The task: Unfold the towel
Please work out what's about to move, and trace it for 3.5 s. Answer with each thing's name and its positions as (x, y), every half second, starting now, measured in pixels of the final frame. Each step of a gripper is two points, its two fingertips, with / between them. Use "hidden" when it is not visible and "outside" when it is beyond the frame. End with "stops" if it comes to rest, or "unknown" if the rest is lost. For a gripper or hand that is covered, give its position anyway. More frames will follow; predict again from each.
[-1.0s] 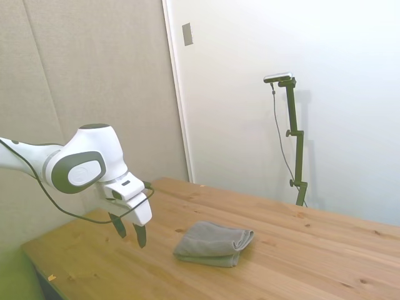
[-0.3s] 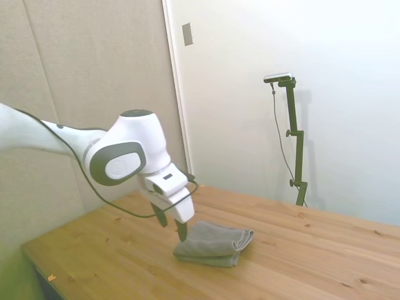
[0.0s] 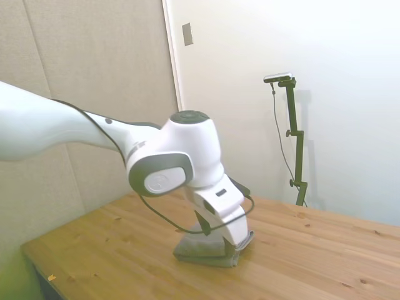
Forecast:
gray towel: (213, 244) (213, 244) (213, 244) (212, 242) (211, 241) (211, 240) (199, 237) (193, 238)
gripper: (236, 256)/(215, 236) (255, 263)/(234, 241) (248, 256)/(230, 239) (240, 252)/(232, 245) (235, 246)/(234, 245) (200, 207)/(200, 207) (163, 205)/(163, 205) (144, 209)/(144, 209)

